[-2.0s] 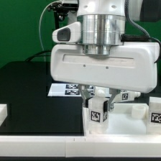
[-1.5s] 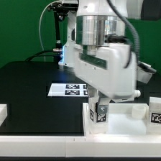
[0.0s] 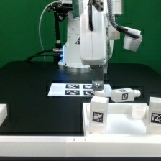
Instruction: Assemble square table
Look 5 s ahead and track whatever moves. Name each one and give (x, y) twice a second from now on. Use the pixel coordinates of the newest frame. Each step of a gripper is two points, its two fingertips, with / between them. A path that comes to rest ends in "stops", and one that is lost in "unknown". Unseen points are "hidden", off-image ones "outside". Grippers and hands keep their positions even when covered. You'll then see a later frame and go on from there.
white square tabletop: (121, 122) (121, 122) (121, 122) (121, 122) (121, 122) (121, 122) (120, 121) (119, 121) (110, 120) (104, 117) (104, 115)
white table leg: (98, 117) (98, 117) (98, 117) (98, 117) (98, 117) (98, 117) (98, 116) (96, 115) (88, 115) (96, 114) (115, 111)
white table leg: (156, 118) (156, 118) (156, 118) (156, 118) (156, 118) (156, 118) (155, 117) (153, 117) (144, 114) (136, 106) (135, 98)
gripper: (102, 83)/(99, 89) (111, 81)/(113, 87) (123, 82)/(128, 89) (114, 88)/(118, 97) (113, 92)/(117, 100) (115, 106)/(119, 116) (117, 108)/(120, 114) (118, 111)/(119, 111) (111, 109)/(111, 109) (90, 107)/(91, 108) (84, 107)/(85, 108)

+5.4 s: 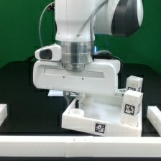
white square tabletop: (105, 114) (101, 112) (97, 111) (89, 109) (89, 109) (92, 114) (113, 118) (121, 121) (120, 122) stops
white table leg: (131, 109) (130, 103) (129, 96) (121, 92) (110, 89) hidden hidden hidden hidden (139, 99) (139, 99)
white table leg: (133, 92) hidden hidden hidden (65, 85) (62, 91) (85, 94) (94, 96) (93, 97) stops
gripper: (74, 108)/(76, 108) (61, 108)/(64, 108) (55, 111)/(57, 110) (73, 117)/(74, 116) (84, 120)/(83, 119) (91, 126)/(90, 125) (118, 134)/(117, 133) (123, 136)/(122, 135) (123, 138)/(121, 129) (128, 101)/(135, 91) (121, 91)/(141, 87)

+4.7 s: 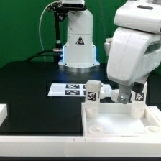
gripper: (125, 101)/(136, 93) (113, 71)/(139, 70) (109, 63)/(139, 63) (106, 58)/(135, 59) (108, 60)/(136, 61) (109, 61)/(135, 62) (114, 73)/(138, 75) (113, 80)/(134, 83) (113, 83)/(132, 87) (115, 94)/(132, 100) (120, 97)/(129, 100)

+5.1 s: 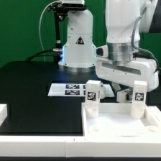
white table leg: (127, 95) (109, 81) (83, 72) (64, 83) (47, 94) (42, 96) stops
gripper: (121, 97)/(129, 99) (99, 74)/(109, 74) (75, 74)/(85, 73) (56, 87)/(65, 87) (44, 95)/(54, 95) (34, 98)/(44, 98) (31, 96)/(51, 96) (26, 95)/(50, 93) (29, 94)/(52, 92) (31, 98)/(53, 97) (26, 92)/(48, 93)

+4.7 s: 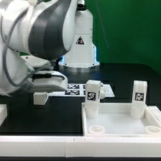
white table leg: (41, 96) (41, 96) (41, 96) (42, 91) (38, 83) (39, 75) (44, 77) (82, 76) (117, 87) (137, 93) (149, 98)
gripper: (28, 95)/(50, 94) (27, 94)/(49, 95) (29, 94)/(46, 95) (33, 94)/(42, 94) (31, 75)/(42, 75) (29, 73)/(41, 73) (28, 65)/(41, 64) (85, 58)/(100, 58) (97, 64)/(112, 64) (134, 76)/(149, 76) (140, 79)/(155, 79)

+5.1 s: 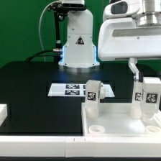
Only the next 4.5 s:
white table leg: (150, 99) (152, 104) (156, 109) (156, 113) (156, 112) (156, 112) (155, 112) (153, 112) (152, 113) (154, 114)
gripper: (143, 81)/(157, 81) (145, 87)/(160, 87) (150, 91)/outside (150, 96)/outside (149, 95)/outside (140, 97)/outside (138, 102)/outside (140, 102)/outside (145, 102)/(160, 104) (150, 103)/outside

